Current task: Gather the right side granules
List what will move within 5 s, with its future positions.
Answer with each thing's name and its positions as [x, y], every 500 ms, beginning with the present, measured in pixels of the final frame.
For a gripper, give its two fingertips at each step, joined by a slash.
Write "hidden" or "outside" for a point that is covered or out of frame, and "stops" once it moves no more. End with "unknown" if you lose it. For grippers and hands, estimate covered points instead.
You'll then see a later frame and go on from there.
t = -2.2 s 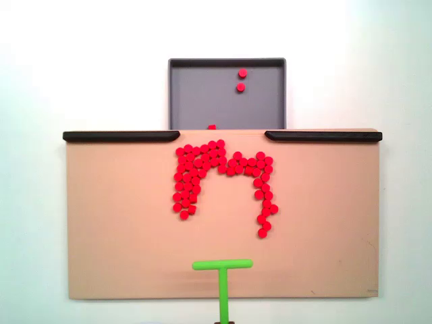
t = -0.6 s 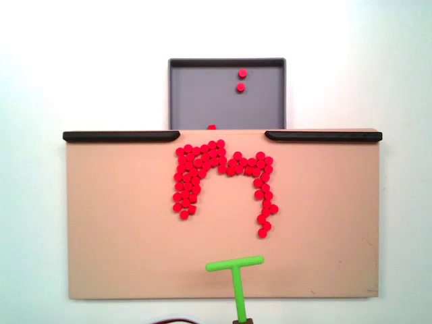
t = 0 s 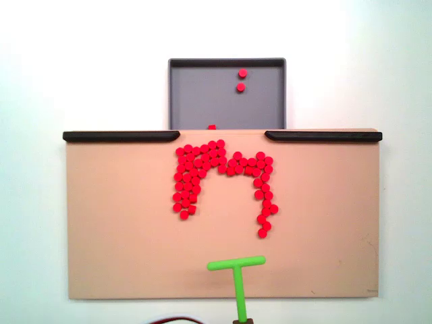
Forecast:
green T-shaped pusher with brown handle: [240, 300] [247, 304] [264, 309] [307, 318] [335, 319] [354, 296] [361, 274] [350, 256] [343, 252] [333, 247] [320, 241]
black robot gripper: outside outside outside outside outside [373, 323]/[387, 298] [378, 302]/[393, 274] [367, 281]/[381, 253] [360, 276]/[373, 248] [351, 270]/[363, 242] [339, 263]/[349, 235]

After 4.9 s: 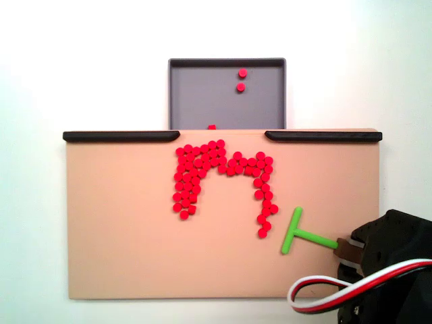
green T-shaped pusher with brown handle: [323, 242] [311, 238] [300, 235] [290, 232] [278, 229] [261, 226] [266, 224] [286, 218] [227, 261] [228, 268] [231, 269]
red granule: [263, 233] [263, 233] [255, 232] [246, 232] [236, 232] [220, 232] stops
red granule: [267, 226] [267, 226] [259, 225] [248, 224] [237, 223] [221, 223] stops
red granule: [261, 219] [261, 219] [253, 219] [243, 218] [232, 217] [220, 216] stops
red granule: [266, 212] [266, 212] [258, 212] [248, 211] [237, 211] [223, 208] stops
red granule: [274, 209] [274, 209] [265, 207] [253, 205] [241, 202] [224, 199] stops
red granule: [267, 204] [267, 204] [261, 201] [254, 198] [248, 195] stops
black robot gripper: [341, 264]/[352, 236] [330, 259]/[339, 231] [318, 256]/[327, 227] [307, 253]/[314, 224] [295, 250]/[301, 221] [278, 246]/[283, 217] [283, 244]/[288, 214] [299, 250]/[320, 224] [214, 294]/[248, 292] [211, 300]/[246, 302] [212, 300]/[247, 303]

